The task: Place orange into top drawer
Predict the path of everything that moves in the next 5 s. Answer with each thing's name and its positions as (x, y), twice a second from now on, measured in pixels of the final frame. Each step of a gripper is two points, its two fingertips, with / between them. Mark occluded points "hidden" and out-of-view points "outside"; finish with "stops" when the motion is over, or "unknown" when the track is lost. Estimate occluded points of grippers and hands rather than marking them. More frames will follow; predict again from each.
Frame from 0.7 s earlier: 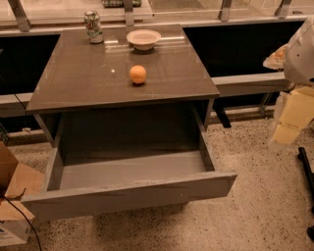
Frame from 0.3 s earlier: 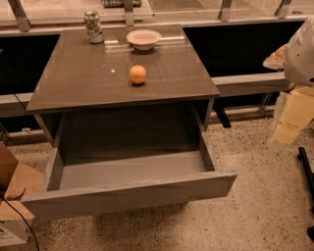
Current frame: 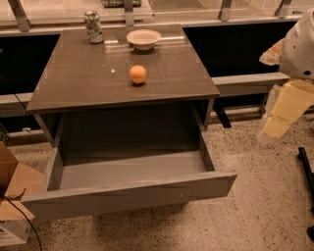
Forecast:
robot gripper: (265, 141)/(263, 123) (226, 123)/(224, 107) (199, 108)/(198, 94) (184, 99)/(182, 86) (170, 91)/(169, 79) (155, 83)/(154, 71) (149, 80)/(148, 69) (143, 81)/(143, 70) (135, 86)/(137, 73) (128, 89)/(132, 73) (126, 85)/(130, 71)

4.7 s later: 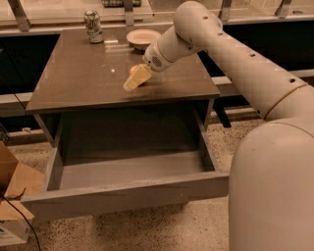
orange: (138, 75) (135, 71) (133, 68) (127, 67) (115, 76) (108, 94) (112, 115) (120, 137) (118, 141) (120, 150) (121, 161)
robot gripper: (127, 89)/(132, 73) (126, 84)/(129, 70) (125, 78)/(127, 67) (120, 76)/(120, 66) (108, 86)/(108, 75) (103, 106)/(102, 92) (106, 127)/(106, 112) (113, 148)/(114, 135) (112, 151)/(112, 139) (114, 160)/(114, 148) (116, 170)/(115, 158)

